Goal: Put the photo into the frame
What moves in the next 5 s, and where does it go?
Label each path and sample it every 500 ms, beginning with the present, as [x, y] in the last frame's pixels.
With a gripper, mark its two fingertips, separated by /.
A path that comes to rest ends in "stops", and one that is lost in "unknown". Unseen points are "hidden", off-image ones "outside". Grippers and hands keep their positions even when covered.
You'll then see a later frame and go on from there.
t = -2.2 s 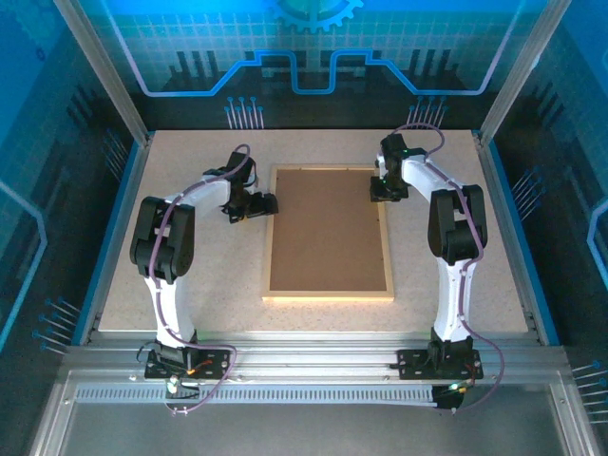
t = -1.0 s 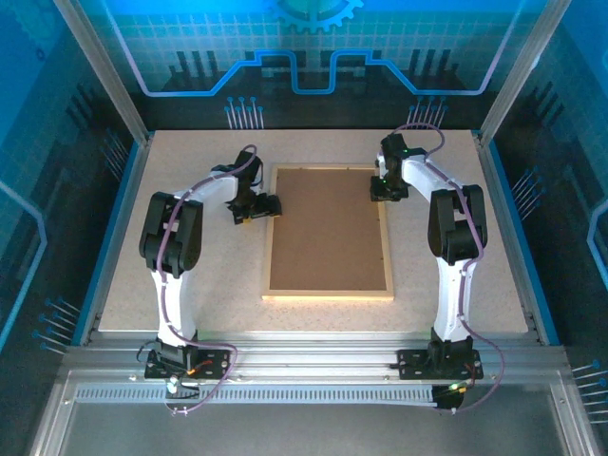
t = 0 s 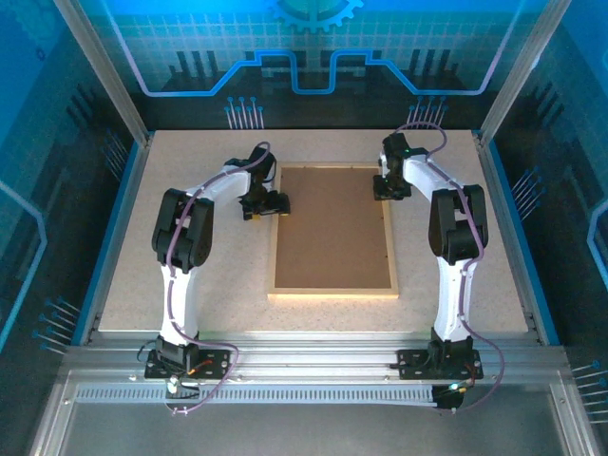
robot's left gripper: [261, 220]/[284, 216] [255, 209]/[280, 206] [242, 248]/[269, 243] [246, 260]/[272, 254] [248, 260]/[274, 254] [246, 262]/[272, 256] [250, 264]/[276, 258] [256, 266]/[282, 262] [257, 262]/[283, 260] [249, 236]/[279, 229] [266, 233]/[293, 224]
robot's right gripper: [378, 199]/[386, 198] [376, 198]/[384, 198] [376, 198]/[384, 198] [376, 198]/[384, 198] [376, 198]/[384, 198] [376, 198]/[384, 198] [376, 198]/[384, 198] [376, 197]/[385, 197] [377, 197]/[386, 196] [374, 202]/[393, 202] [378, 236]/[398, 238]

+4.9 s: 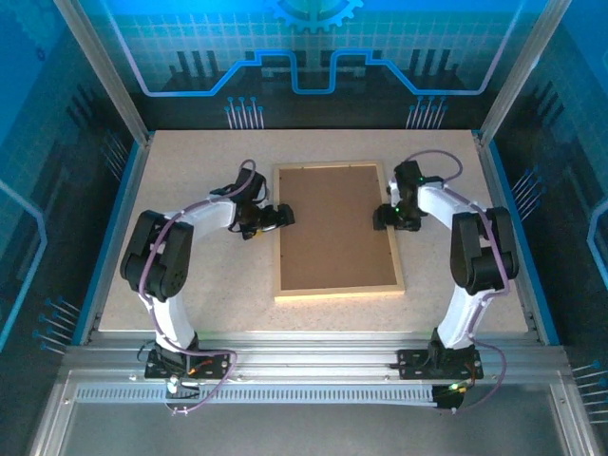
robot's left gripper: [262, 233]/[289, 224] [273, 228]/[300, 217] [293, 181]/[318, 173] [251, 182]/[277, 172] [253, 241]/[279, 228] [257, 240]/[283, 226] [251, 209]/[276, 196] [248, 200]/[274, 190] [243, 227]/[269, 215] [248, 226]/[273, 213] [250, 228]/[274, 214]
robot's right gripper: [378, 228]/[399, 229] [370, 251]/[389, 253] [340, 274]/[361, 275] [373, 198]/[398, 203] [391, 189]/[414, 195] [394, 205]/[415, 212] [383, 239]/[405, 247] [395, 206]/[412, 212] [402, 194]/[416, 197] [397, 198]/[411, 200] [396, 197]/[410, 199]

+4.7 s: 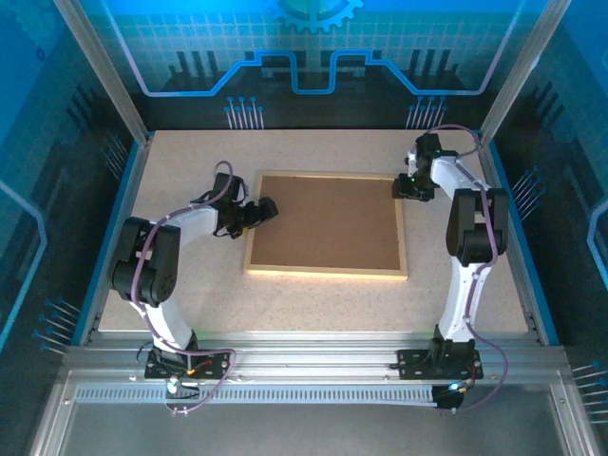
robot's right gripper: [396, 197]/[410, 198] [395, 197]/[409, 199] [389, 197]/[404, 197] [389, 197]/[403, 197] [385, 197]/[398, 200] [398, 200]/[415, 202] [399, 232]/[418, 235] [400, 237]/[419, 239] [399, 238]/[418, 239] [397, 238]/[416, 240] [392, 238]/[411, 241]

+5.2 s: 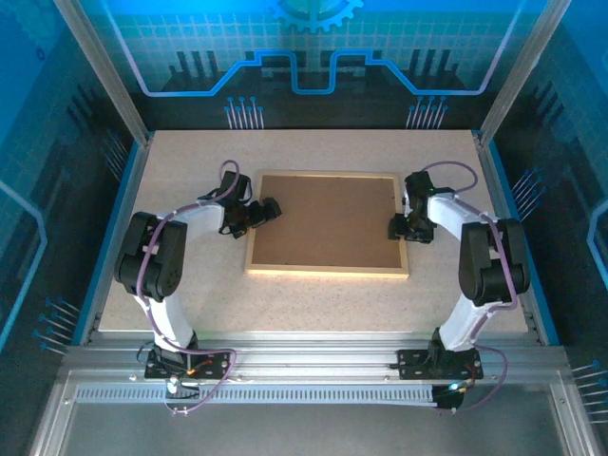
wooden picture frame with brown backing: [328, 223] [329, 223] [329, 223] [329, 223] [329, 223] [329, 223] [329, 223] [329, 223] [339, 229] stops
robot's left gripper: [252, 229]/[277, 216] [252, 229]/[277, 215] [252, 228]/[277, 215] [252, 228]/[277, 215] [252, 228]/[277, 215] [252, 228]/[277, 215] [253, 228]/[277, 215] [253, 228]/[278, 215] [261, 240]/[285, 228] [239, 199]/[267, 191] [236, 212]/[259, 209]
robot's right gripper: [393, 238]/[412, 240] [402, 236]/[421, 238] [401, 240]/[420, 243] [401, 241]/[420, 243] [401, 238]/[420, 240] [399, 238]/[418, 241] [394, 240]/[412, 243] [390, 222]/[411, 225] [390, 207]/[413, 211] [389, 211]/[418, 216] [384, 214]/[407, 218]

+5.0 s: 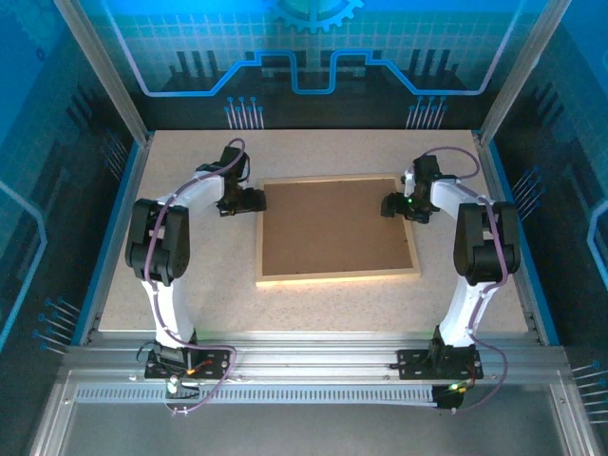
robot's left gripper: [236, 212]/[259, 209] [234, 214]/[257, 212] [234, 219]/[257, 216] [237, 220]/[260, 217] [241, 219]/[263, 218] [245, 218]/[267, 217] [255, 217]/[277, 215] [237, 207]/[262, 203] [229, 248]/[254, 243] [228, 257]/[252, 252] [230, 258]/[254, 253]

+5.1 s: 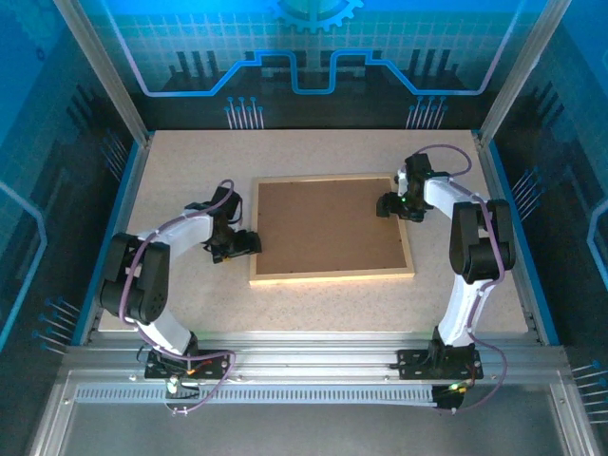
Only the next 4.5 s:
robot's left gripper: [232, 259]/[255, 253] [235, 259]/[259, 254] [238, 258]/[262, 253] [239, 240]/[264, 235] [230, 249]/[255, 243] [231, 258]/[255, 251] [235, 260]/[259, 254] [242, 262]/[266, 255] [244, 240]/[274, 232] [262, 159]/[290, 155]
robot's right gripper: [380, 214]/[401, 218] [380, 214]/[401, 218] [381, 213]/[402, 217] [380, 214]/[401, 217] [380, 213]/[401, 216] [380, 214]/[401, 217] [380, 214]/[401, 217] [378, 201]/[398, 204] [373, 173]/[400, 180] [387, 217]/[415, 226]

